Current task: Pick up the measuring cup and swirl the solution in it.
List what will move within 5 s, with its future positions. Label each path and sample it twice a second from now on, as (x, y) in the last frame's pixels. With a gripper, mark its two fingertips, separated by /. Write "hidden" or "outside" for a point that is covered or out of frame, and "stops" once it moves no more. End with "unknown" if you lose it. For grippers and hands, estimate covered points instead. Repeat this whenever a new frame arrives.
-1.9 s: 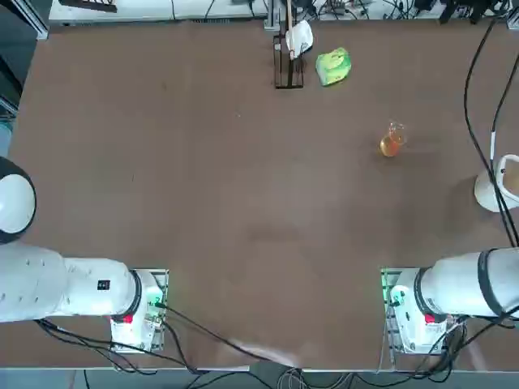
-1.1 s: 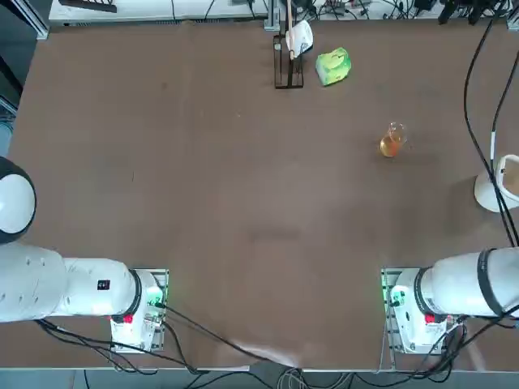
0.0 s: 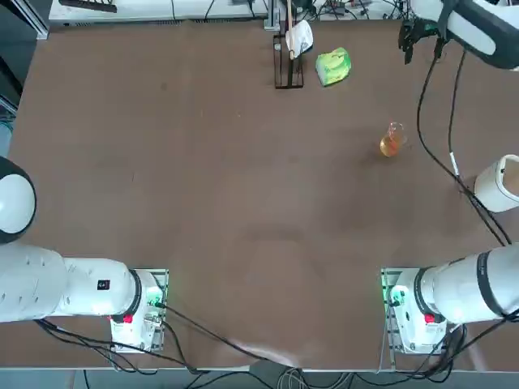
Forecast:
black two-finger gripper: (407, 64)/(437, 60) (394, 84)/(422, 82) (376, 101)/(400, 102) (377, 111)/(399, 114) (378, 119)/(399, 124) (382, 121)/(400, 126) (382, 123)/(397, 128) (383, 124)/(396, 128) (385, 122)/(395, 126) stops

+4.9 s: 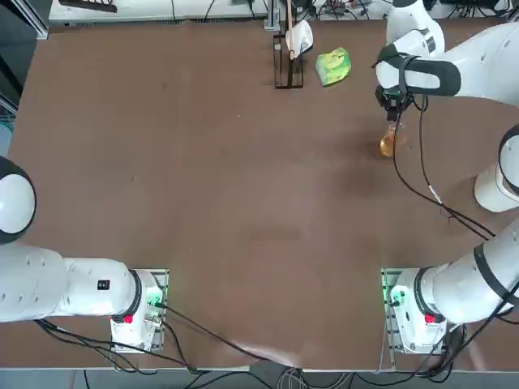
black two-finger gripper: (389, 120)/(393, 122) (389, 125)/(393, 126) (390, 127)/(394, 128) (392, 124)/(397, 125) (394, 122)/(399, 122) (397, 124)/(402, 125) (400, 127)/(405, 127) (399, 126)/(404, 126) (394, 123)/(399, 123) stops

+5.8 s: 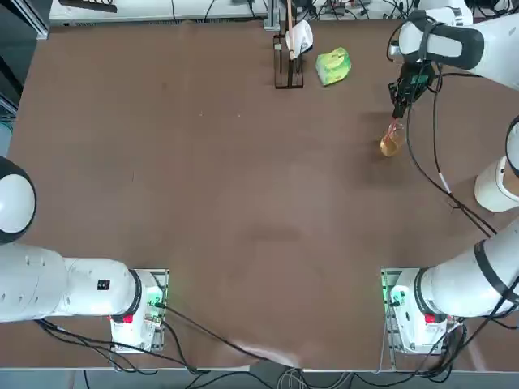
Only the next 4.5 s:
black two-finger gripper: (395, 118)/(400, 118) (398, 121)/(403, 121) (401, 124)/(406, 124) (401, 125)/(405, 125) (397, 125)/(403, 125) (393, 126)/(402, 125) (388, 120)/(404, 117) (383, 108)/(406, 103) (393, 79)/(420, 72) (416, 45)/(443, 39)

